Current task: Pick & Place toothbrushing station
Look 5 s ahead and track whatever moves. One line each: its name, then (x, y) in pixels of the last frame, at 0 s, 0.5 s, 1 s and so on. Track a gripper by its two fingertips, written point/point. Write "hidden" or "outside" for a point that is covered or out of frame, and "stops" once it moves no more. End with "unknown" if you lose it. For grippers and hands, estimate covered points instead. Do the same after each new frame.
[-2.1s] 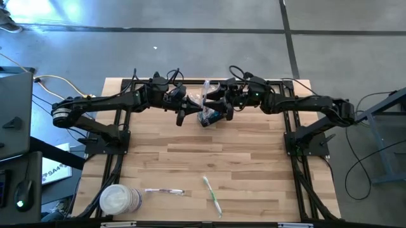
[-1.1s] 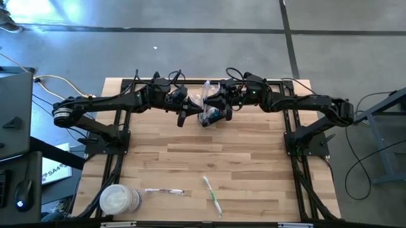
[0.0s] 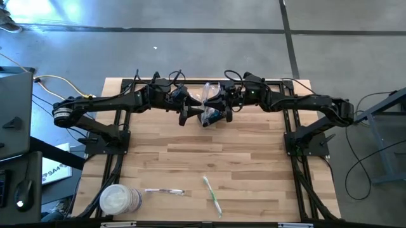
wrapped pale blue toothbrush: (205, 101) (212, 101) (237, 83) (229, 80) (225, 83) (221, 86) (220, 90) (221, 92) (221, 92) (219, 96) (218, 97)
robot's left gripper: (203, 103)/(204, 110) (200, 106)/(201, 112) (195, 98)/(196, 106) (194, 101)/(195, 108) stops
robot's right gripper: (204, 104)/(204, 104) (211, 102)/(211, 102) (234, 86)/(234, 85) (228, 81)/(228, 80) (221, 83)/(221, 82) (218, 87)/(219, 86) (221, 88)/(221, 88) (221, 91)/(222, 90) (222, 92)/(222, 92) (218, 99)/(219, 99) (220, 100)/(220, 99)

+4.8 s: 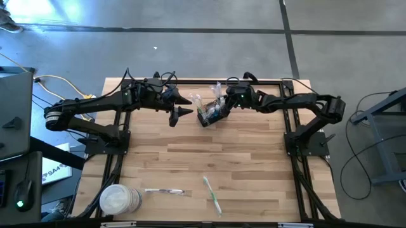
robot's left gripper: (192, 103)/(193, 110) (192, 103)/(193, 110) (192, 103)/(193, 110) (192, 103)/(193, 110) (192, 103)/(193, 110) (192, 103)/(193, 110) (192, 103)/(193, 110) (192, 105)/(193, 112) (193, 117)/(192, 124) (193, 128)/(192, 136) (189, 138)/(186, 145)
robot's right gripper: (219, 99)/(219, 99) (219, 100)/(221, 99) (219, 101)/(222, 97) (220, 101)/(223, 98) (219, 102)/(222, 99) (221, 102)/(223, 98) (224, 102)/(227, 99) (233, 107)/(235, 104) (248, 127)/(246, 123) (246, 141)/(245, 138) (223, 142)/(223, 138)

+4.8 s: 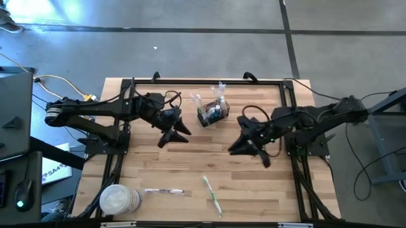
wrapped green toothbrush: (213, 196) (213, 196) (213, 196) (213, 196) (213, 196) (213, 196) (213, 196) (213, 196) (214, 193) (218, 187) (218, 178)
robot's left gripper: (191, 134)/(189, 141) (188, 139)/(185, 146) (184, 141)/(182, 148) (180, 151)/(177, 159) (174, 167)/(169, 175) (171, 172)/(166, 180) (171, 172)/(166, 180) (174, 170)/(170, 178) stops
robot's right gripper: (232, 154)/(230, 152) (222, 144)/(222, 135) (224, 149)/(224, 136) (221, 167)/(225, 157) (214, 177)/(220, 169) (211, 183)/(218, 175) (208, 189)/(215, 182) (210, 194)/(217, 187) (213, 191)/(217, 187) (216, 188)/(217, 188) (216, 176)/(216, 176)

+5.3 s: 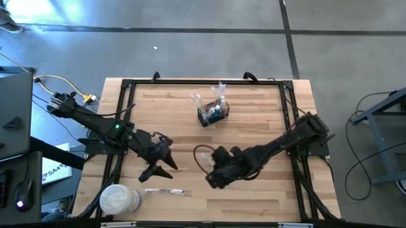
wrapped green toothbrush: (217, 170) (212, 155) (207, 151) (207, 151) (205, 149) (203, 146) (202, 146) (199, 142) (197, 122) (200, 106) (202, 107)
robot's left gripper: (177, 170)/(172, 178) (189, 152)/(186, 162) (193, 139)/(191, 148) (200, 138)/(197, 148) (203, 135)/(199, 146) (205, 137)/(203, 147) (204, 140)/(203, 143) (203, 141)/(203, 141) (199, 116)/(200, 116) (200, 93)/(200, 93) (204, 95)/(204, 95)
robot's right gripper: (215, 167)/(215, 167) (211, 150)/(211, 150) (204, 144)/(204, 144) (204, 144)/(204, 144) (204, 144)/(204, 144) (203, 143)/(203, 143) (203, 143)/(203, 143) (206, 142)/(206, 142) (225, 131)/(225, 131) (242, 114)/(242, 114) (245, 107)/(245, 107)

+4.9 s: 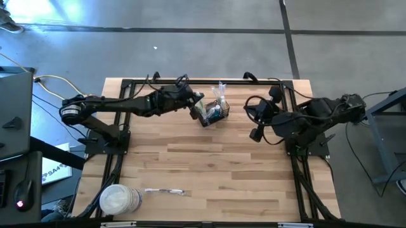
robot's left gripper: (204, 94)/(204, 95) (203, 97)/(204, 97) (206, 103)/(206, 103) (206, 106)/(206, 106) (206, 109)/(207, 110) (204, 107)/(206, 113) (202, 103)/(205, 112) (186, 113)/(186, 123) (163, 146)/(159, 157) (160, 166)/(155, 177) (153, 172)/(149, 182)

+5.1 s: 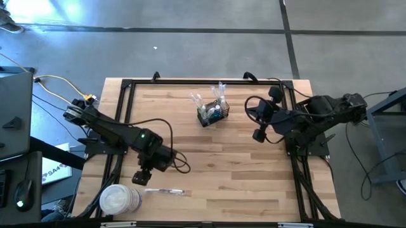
wrapped purple toothbrush: (165, 191) (165, 191) (165, 191) (165, 191) (164, 191) (164, 191) (166, 186) (171, 179) (182, 168) (198, 160) (211, 167)
robot's left gripper: (150, 171)/(146, 181) (160, 163)/(155, 174) (173, 175)/(169, 186) (170, 185)/(169, 196) (163, 186)/(163, 196) (160, 186)/(160, 193) (159, 192)/(159, 192) (165, 185)/(165, 185) (182, 167)/(182, 168) (199, 158)/(199, 159) (209, 161)/(209, 162)
robot's right gripper: (247, 111)/(247, 110) (246, 113)/(246, 112) (246, 124)/(246, 124) (248, 131)/(248, 131) (249, 136)/(249, 136) (249, 136)/(249, 136) (249, 136)/(249, 135) (249, 135)/(249, 135) (249, 135)/(249, 135) (251, 135)/(251, 135) (248, 143)/(248, 143)

